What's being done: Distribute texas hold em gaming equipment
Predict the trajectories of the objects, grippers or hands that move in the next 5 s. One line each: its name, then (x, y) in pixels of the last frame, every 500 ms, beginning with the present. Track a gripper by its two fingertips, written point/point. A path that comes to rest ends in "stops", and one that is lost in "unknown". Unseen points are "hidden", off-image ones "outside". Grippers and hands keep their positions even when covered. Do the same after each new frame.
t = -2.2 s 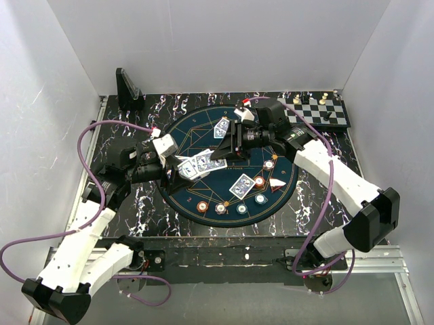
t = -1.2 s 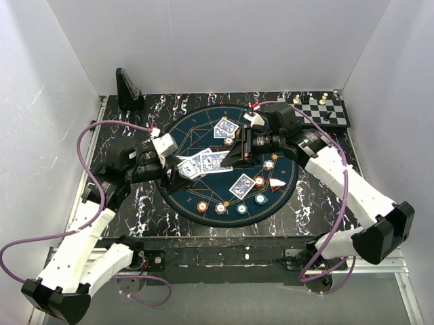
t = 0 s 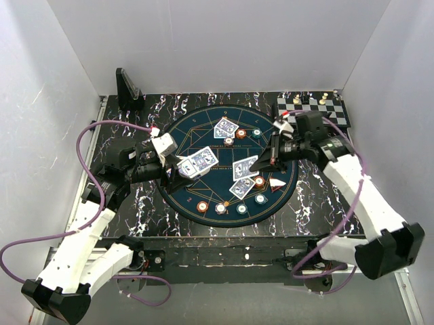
blue-backed playing card: (245, 168) (247, 178) (246, 186) stops
black-pip number card: (203, 160) (203, 160) (204, 160) (205, 160) (206, 161) (209, 162) (211, 163) (223, 158) (238, 148) (231, 133) hidden
right gripper: (250, 169)/(252, 170) (251, 179)/(253, 179) (253, 185)/(257, 188) (247, 163)/(255, 167) (235, 151)/(242, 153) (224, 155)/(229, 157) (213, 160)/(217, 161) (219, 157)/(222, 158) (236, 147)/(238, 148) (230, 133)/(232, 133) (205, 146)/(207, 147)

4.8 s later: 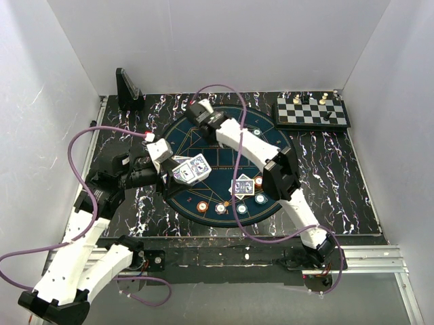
right gripper: (211, 142)/(213, 143) (193, 154)/(195, 154) (188, 160)/(190, 160) (194, 156)/(201, 157) (203, 152)/(212, 148) (222, 137)/(233, 141) (202, 154)/(213, 157) (194, 168)/(203, 168) (201, 166)/(206, 167) stops

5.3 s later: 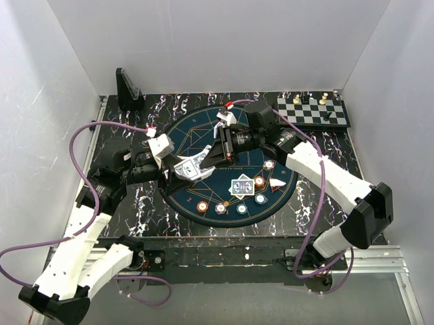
court playing card: (199, 165) (198, 165) (196, 166) (195, 167) (195, 168) (198, 169) (202, 169) (209, 169) (215, 168) (218, 164) (220, 159)
right gripper: (199, 167)/(204, 167) (196, 168)/(200, 169) (192, 169)/(196, 171) (189, 171)/(193, 172) (189, 172)/(192, 173) (192, 169)/(196, 170) (196, 167)/(200, 168) (207, 167)/(209, 168) (214, 167)/(217, 168) (220, 160)/(223, 161) (225, 153)/(228, 154)

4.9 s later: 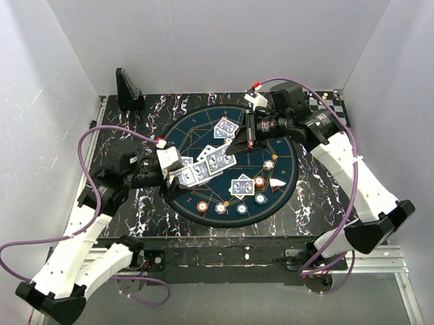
deck of blue-backed cards: (187, 177) (184, 180) (181, 182) (179, 184) (178, 186) (178, 186) (178, 185) (179, 184) (180, 182) (183, 177) (183, 176)
court playing card: (220, 159) (237, 118) hidden hidden hidden hidden hidden hidden (214, 158) stops
low number playing card: (207, 169) (206, 172) (205, 173) (203, 175) (202, 176) (201, 177) (201, 177) (201, 176) (202, 174) (203, 171) (204, 170)
right gripper: (225, 153)/(228, 154) (241, 114)/(243, 115) (227, 134)/(229, 135) (208, 148)/(210, 148) (192, 159)/(194, 159) (191, 168)/(194, 168) (199, 164)/(205, 164) (210, 152)/(219, 155) (217, 146)/(226, 150) (202, 164)/(211, 165) (199, 171)/(204, 171)

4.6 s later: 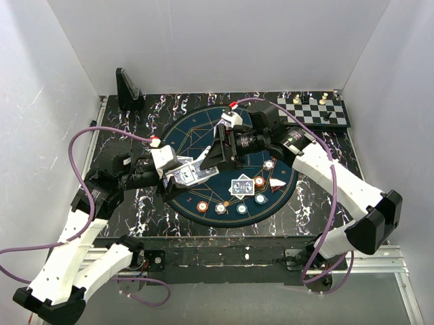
deck of blue-backed cards: (183, 176) (183, 176) (182, 176) (182, 176) (182, 178) (180, 180) (177, 181) stops
low number playing card: (203, 170) (204, 170) (209, 167) (218, 165) (229, 152) (236, 144) hidden hidden hidden (219, 164) (219, 164)
right gripper: (199, 168)/(207, 168) (198, 171)/(204, 172) (204, 169)/(207, 170) (215, 168)/(217, 169) (228, 153)/(230, 154) (234, 144)/(236, 144) (217, 149)/(219, 150) (194, 160)/(197, 161) (192, 165)/(194, 166) (196, 167)/(200, 167) (210, 156)/(219, 155)

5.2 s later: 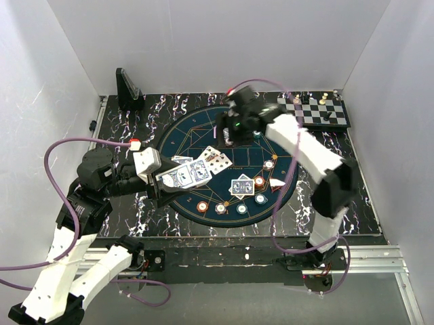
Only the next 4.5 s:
blue-backed playing card: (196, 172) (197, 173) (198, 171) (198, 170) (199, 168) (202, 166) (205, 164) (205, 164) (205, 164) (209, 162)
left gripper: (189, 192)/(180, 165) (190, 192)/(181, 166) (192, 189)/(182, 164) (192, 186)/(183, 162) (193, 185)/(183, 162) stops
right gripper: (220, 147)/(232, 145) (217, 144)/(229, 148) (200, 160)/(212, 164) (197, 166)/(207, 169) (199, 168)/(205, 169) (203, 166)/(207, 167) (208, 163)/(212, 164) (207, 164)/(211, 166) (207, 166)/(210, 167) (211, 165)/(214, 167)

